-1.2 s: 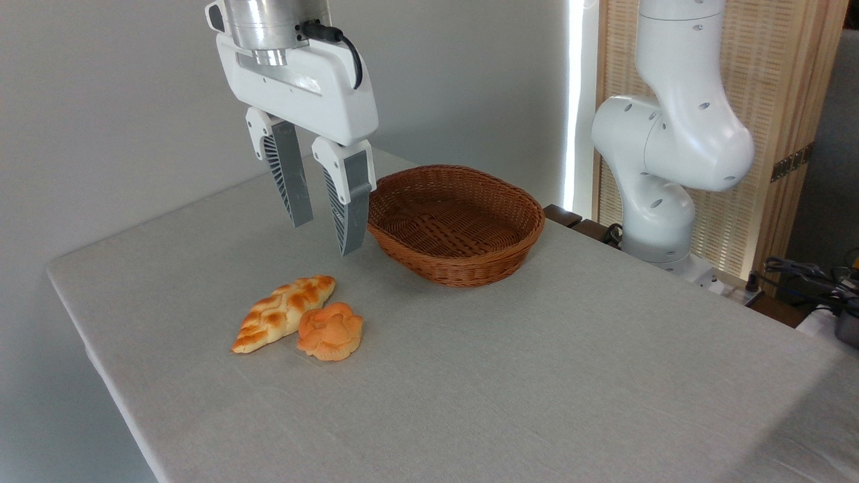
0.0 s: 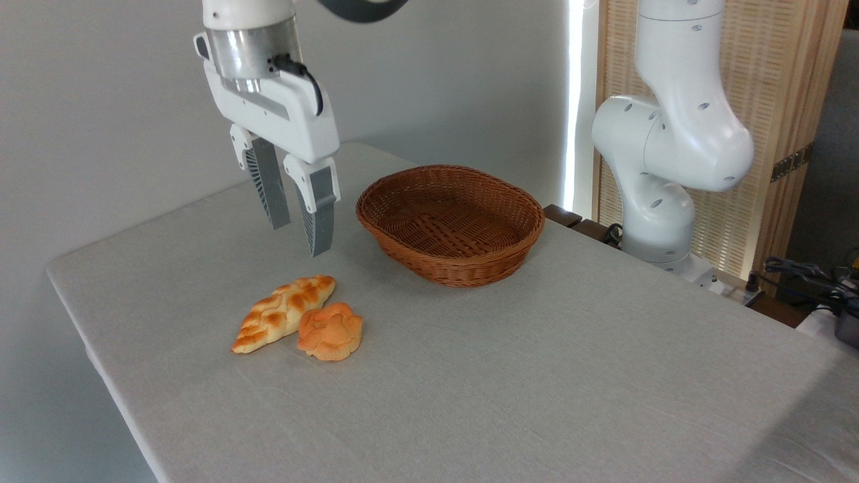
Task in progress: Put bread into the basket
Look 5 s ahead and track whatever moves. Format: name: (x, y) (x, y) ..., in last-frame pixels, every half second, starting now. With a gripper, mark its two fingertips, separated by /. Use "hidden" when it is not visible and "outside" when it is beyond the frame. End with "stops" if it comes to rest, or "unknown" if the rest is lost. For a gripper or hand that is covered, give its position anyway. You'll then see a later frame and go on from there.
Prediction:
long braided bread loaf: (283, 313) (283, 313) (283, 313) (284, 307) (290, 279) (315, 242) (405, 186) (422, 203) (436, 216) stops
white robot gripper with gray fingers: (281, 225)/(321, 254) (273, 257)/(312, 286) (267, 286)/(305, 316) (272, 286)/(307, 312) (281, 261)/(308, 278) (310, 226)/(329, 236) (397, 170)/(414, 178) (411, 179)/(432, 190) (414, 182)/(439, 197) (365, 173)/(397, 193) (292, 206)/(334, 235)

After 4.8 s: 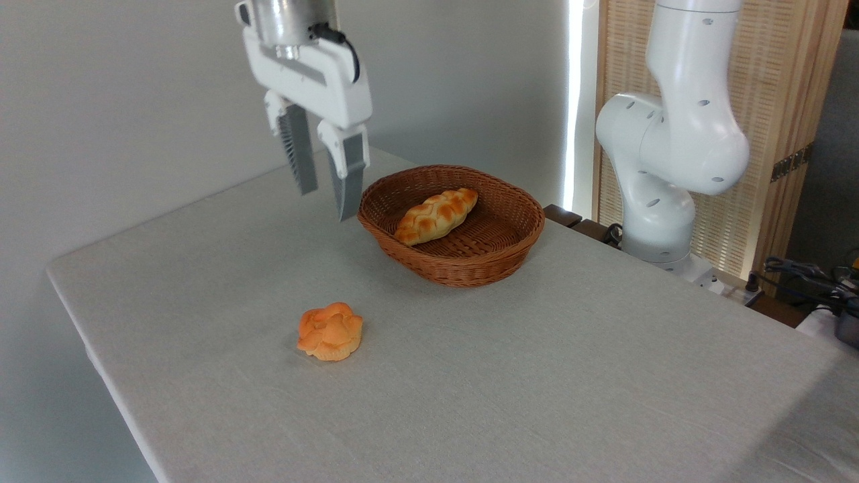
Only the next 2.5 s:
white robot gripper with gray fingers: (309, 192)/(348, 217) (284, 210)/(328, 240) (286, 205)/(329, 235) (287, 207)/(330, 236) (291, 213)/(334, 240) (293, 216)/(337, 243)

